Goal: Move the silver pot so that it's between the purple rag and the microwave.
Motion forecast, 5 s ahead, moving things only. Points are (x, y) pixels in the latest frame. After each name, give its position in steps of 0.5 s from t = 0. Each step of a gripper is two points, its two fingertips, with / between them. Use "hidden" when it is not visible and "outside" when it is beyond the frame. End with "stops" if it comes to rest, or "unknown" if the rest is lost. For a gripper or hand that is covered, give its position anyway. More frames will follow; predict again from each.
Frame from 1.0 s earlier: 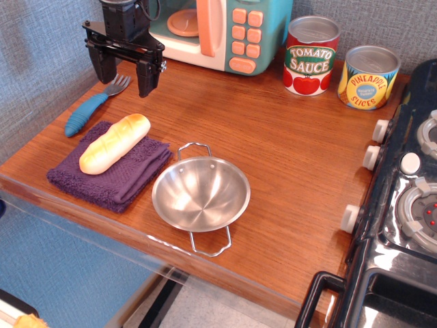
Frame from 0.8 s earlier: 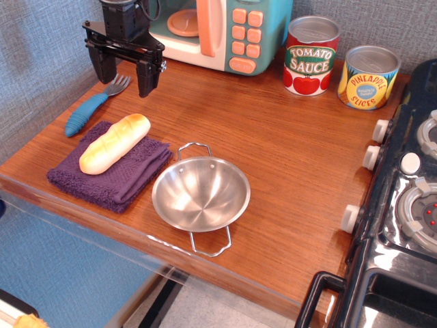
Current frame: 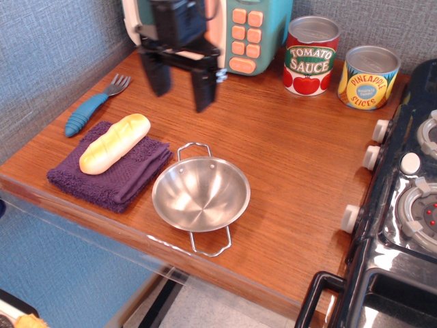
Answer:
silver pot: (201, 195) (201, 195) (201, 195) (214, 195) (201, 189) (178, 104) (165, 76) (164, 83) (166, 90) stops
black robot gripper: (160, 95)/(201, 111) (198, 152)/(244, 175) (222, 213)/(270, 243) (231, 221)/(255, 240) (226, 206)/(237, 213) (202, 114)/(211, 119) (187, 83)/(196, 89) (185, 90)/(196, 97) (185, 100)/(201, 105) (163, 87)/(202, 97) (145, 94)/(186, 105)

